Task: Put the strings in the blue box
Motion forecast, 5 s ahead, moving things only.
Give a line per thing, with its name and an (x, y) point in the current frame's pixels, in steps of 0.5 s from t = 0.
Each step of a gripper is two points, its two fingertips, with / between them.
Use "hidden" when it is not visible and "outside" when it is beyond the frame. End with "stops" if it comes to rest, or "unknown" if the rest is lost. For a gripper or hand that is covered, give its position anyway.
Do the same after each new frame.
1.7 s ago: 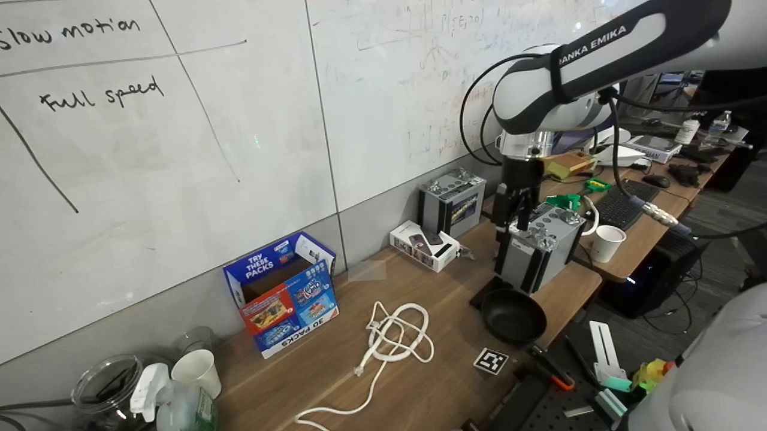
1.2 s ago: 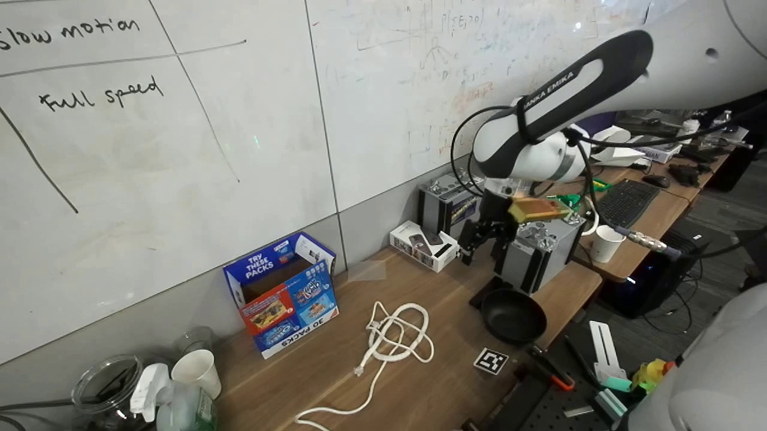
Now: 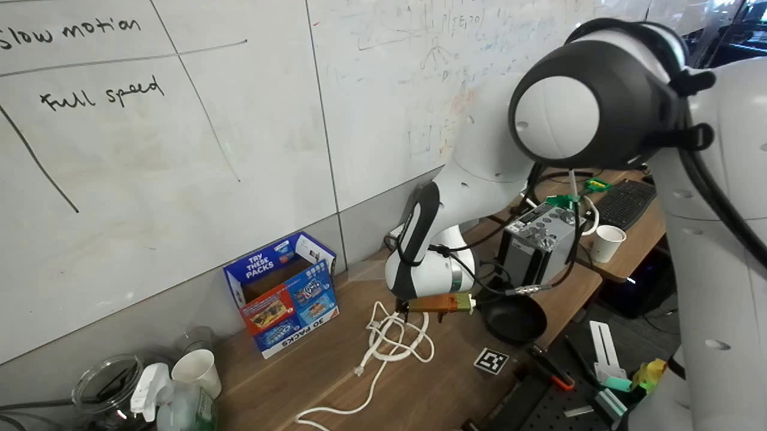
gripper: (438, 319)/(407, 320) (425, 315)/(395, 313) (414, 327)/(383, 321) (406, 332)/(377, 322) (405, 325)/(378, 314) (407, 325)/(380, 315) (407, 328)/(380, 319) (407, 328)/(380, 319) (402, 325)/(384, 320) (392, 321)/(389, 320) (396, 316)/(391, 315)

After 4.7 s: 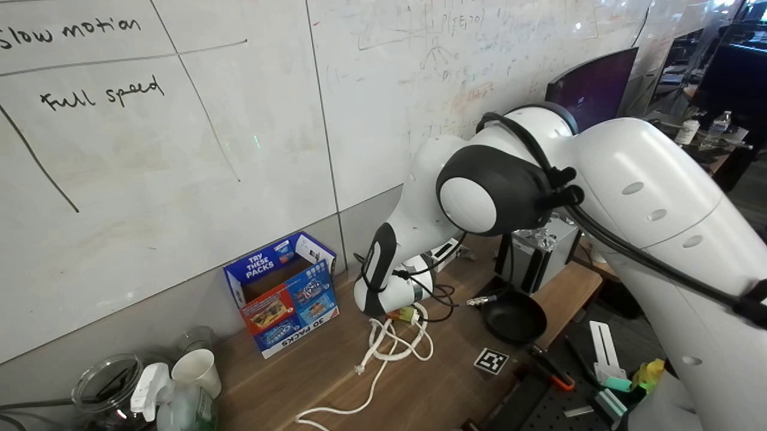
white rope: (383, 352) (383, 344) (378, 328) (356, 312) (340, 311) (332, 322) (327, 325) (327, 317) stops
gripper: (393, 321)/(389, 320) (397, 307)/(393, 306) (384, 277)/(380, 277) (348, 238)/(344, 237) (306, 228)/(301, 228) (268, 280)/(264, 279) (273, 278)/(269, 278) (273, 263)/(269, 263) (281, 259)/(278, 259) (291, 261)/(279, 261) (299, 258)/(272, 259)

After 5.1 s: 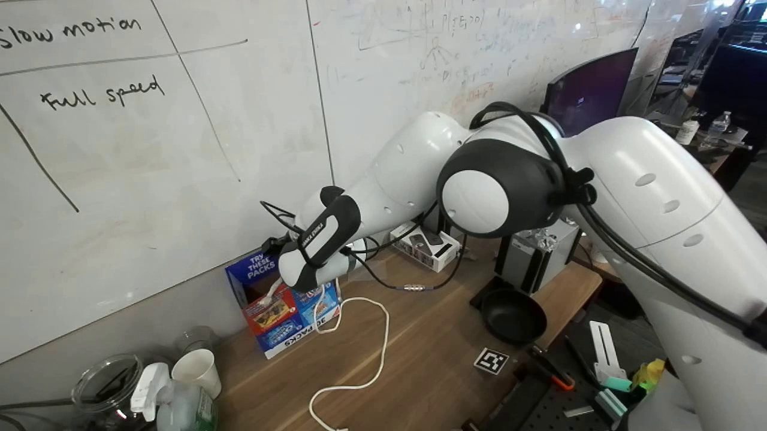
gripper: (300, 255)/(270, 256) (302, 247)/(269, 250) (359, 249)/(326, 255) (411, 279)/(380, 289) (422, 323)/(389, 330) (423, 347)/(390, 347) (417, 370)/(384, 371) (406, 373)/(374, 373) (402, 371)/(370, 371) (401, 368)/(369, 369) (393, 366)/(377, 367)

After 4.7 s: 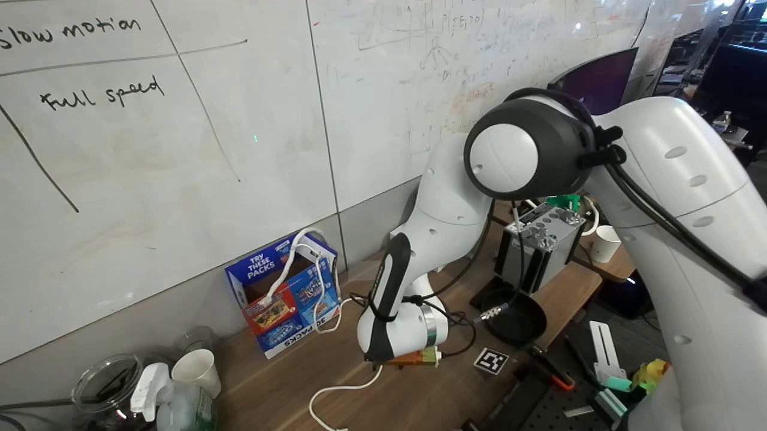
white rope: (324, 309) (324, 309) (324, 307) (323, 301) (321, 291) (314, 281) (311, 274) (311, 274) (314, 275) (318, 277) (319, 279)
gripper: (399, 367)/(374, 368) (385, 366)/(378, 366) (383, 362)/(380, 362) (373, 324)/(370, 324) (347, 278)/(344, 277) (313, 246)/(309, 244) (296, 217)/(293, 215) (289, 209)/(287, 207) (281, 240)/(278, 238) (282, 276)/(279, 274) (281, 288)/(278, 287)

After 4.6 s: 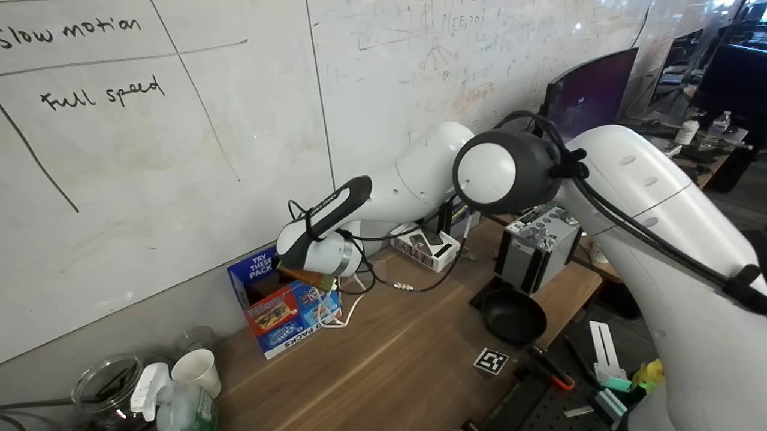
gripper: (283, 282)/(280, 281) (280, 287)/(277, 286) (284, 288)/(272, 285) (293, 285)/(264, 281) (295, 273)/(263, 277) (298, 259)/(267, 270) (305, 252)/(274, 266) (325, 246)/(296, 262) (348, 259)/(317, 277) (389, 274)/(363, 296) (407, 294)/(389, 318)

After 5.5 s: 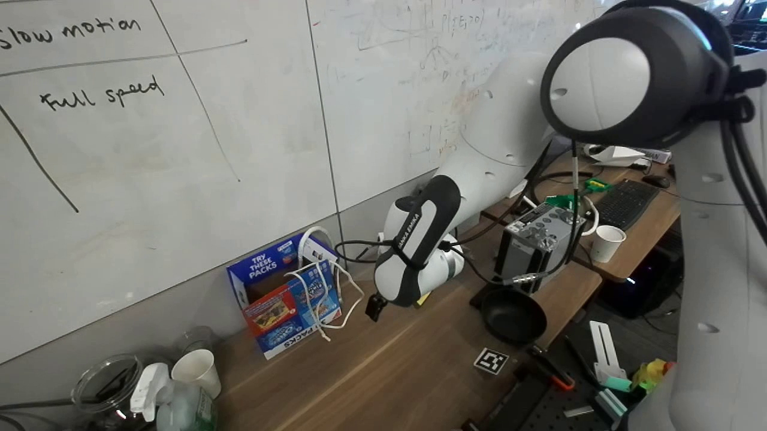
white rope: (322, 281) (322, 281) (322, 281) (321, 280) (321, 280) (321, 280) (321, 280) (320, 280) (320, 277) (315, 274) (305, 270)
gripper: (392, 298)/(374, 319) (382, 293)/(365, 312) (373, 287)/(357, 306) (372, 284)/(355, 303) (370, 285)/(354, 303) (368, 287)/(355, 302) (362, 293)/(358, 297) (355, 287)/(352, 289) (340, 267)/(338, 269) (327, 245)/(324, 247) (287, 232)/(285, 233)

